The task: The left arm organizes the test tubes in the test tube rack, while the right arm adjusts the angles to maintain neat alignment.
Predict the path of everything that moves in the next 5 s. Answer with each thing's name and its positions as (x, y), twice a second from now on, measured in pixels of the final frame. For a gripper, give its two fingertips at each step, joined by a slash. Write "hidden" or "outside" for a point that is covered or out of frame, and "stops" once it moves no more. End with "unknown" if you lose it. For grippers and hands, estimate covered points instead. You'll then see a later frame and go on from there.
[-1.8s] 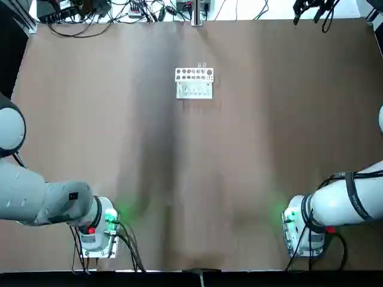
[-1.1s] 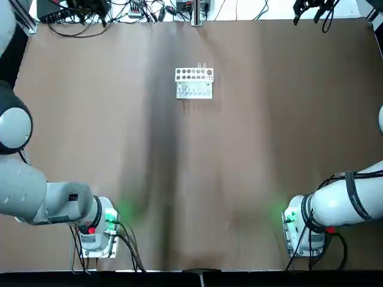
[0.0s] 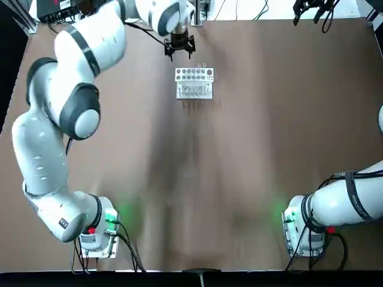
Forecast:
left gripper: (172, 61)/(190, 59) (180, 73)/(198, 71) (184, 76)/(198, 74) (187, 77)/(199, 76) (189, 76)/(199, 74) (189, 77)/(198, 75) (190, 78)/(197, 77) (190, 78)/(197, 76) stops
right gripper: (295, 25)/(315, 23) (295, 25)/(315, 23) (295, 25)/(315, 23) (295, 25)/(315, 23) (295, 25)/(315, 23) (295, 25)/(315, 23) (295, 25)/(315, 23) (295, 25)/(316, 23) (299, 24)/(320, 22) (308, 22)/(329, 21) (311, 23)/(331, 20)

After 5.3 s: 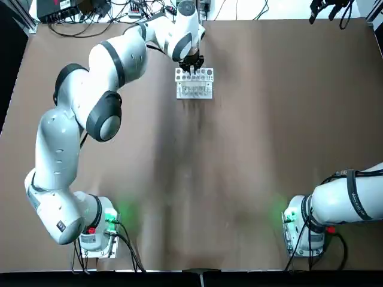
clear glass test tube: (193, 81) (193, 81) (193, 81) (193, 81) (193, 79) (193, 76) (193, 72) (193, 67) (192, 61) (191, 59) (191, 58)
left gripper: (190, 75)/(195, 74) (190, 75)/(194, 74) (191, 75)/(194, 74) (191, 75)/(195, 74) (191, 73)/(195, 72) (191, 70)/(195, 70) (190, 67)/(194, 66) (190, 63)/(194, 62) (189, 57)/(193, 56) (188, 55)/(192, 53) (188, 54)/(192, 52)

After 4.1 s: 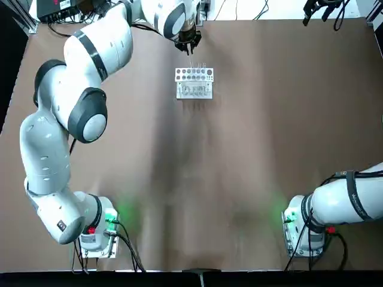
clear glass test tube: (191, 59) (191, 58) (191, 58) (192, 57) (192, 59) (192, 60) (193, 63) (194, 69) (195, 74) stops
left gripper: (188, 56)/(192, 54) (188, 55)/(192, 53) (188, 54)/(193, 52) (189, 53)/(193, 52) (189, 54)/(193, 53) (189, 55)/(193, 54) (188, 56)/(193, 55) (188, 57)/(194, 55) (187, 57)/(195, 54) (162, 37)/(176, 35) (121, 13)/(141, 12)
right gripper: (305, 26)/(324, 21) (305, 26)/(324, 21) (305, 26)/(324, 21) (305, 26)/(324, 21) (305, 26)/(324, 21) (304, 26)/(323, 21) (303, 26)/(323, 22) (303, 26)/(323, 22) (303, 26)/(323, 22) (290, 33)/(307, 26) (264, 45)/(279, 38)

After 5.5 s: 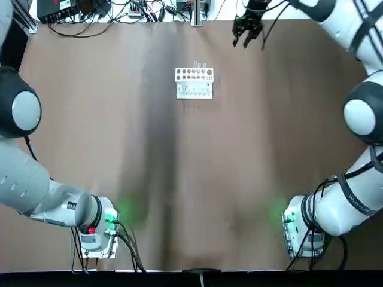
left gripper: (86, 17)/(102, 15) (75, 17)/(92, 16) (68, 18)/(85, 16) stops
right gripper: (234, 47)/(245, 48) (217, 50)/(223, 49) (203, 53)/(206, 50) (200, 55)/(203, 54) (198, 58)/(201, 56) (197, 60)/(200, 59) (197, 62)/(199, 61) stops

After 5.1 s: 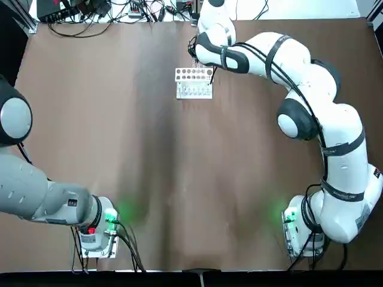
right gripper: (196, 62)/(198, 62) (196, 62)/(198, 62) (195, 62)/(198, 61) (196, 65)/(198, 64) (197, 64)/(200, 64) (200, 67)/(202, 67) (200, 73)/(202, 73) (199, 78)/(201, 78) (198, 75)/(200, 75) (198, 73)/(201, 73) (199, 72)/(202, 72)

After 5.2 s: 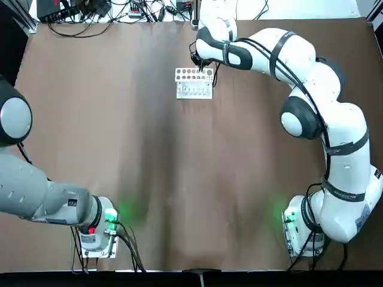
left gripper: (68, 18)/(85, 16) (68, 18)/(85, 16) (68, 18)/(85, 16) (69, 18)/(86, 16) (72, 17)/(89, 16) (75, 17)/(92, 16) stops
right gripper: (200, 72)/(202, 72) (200, 71)/(202, 71) (200, 70)/(202, 70) (200, 69)/(202, 69) (199, 69)/(201, 69) (198, 69)/(200, 69) (197, 69)/(199, 69) (202, 63)/(204, 63) (230, 38)/(233, 38) (263, 23)/(265, 23) (294, 14)/(297, 14)

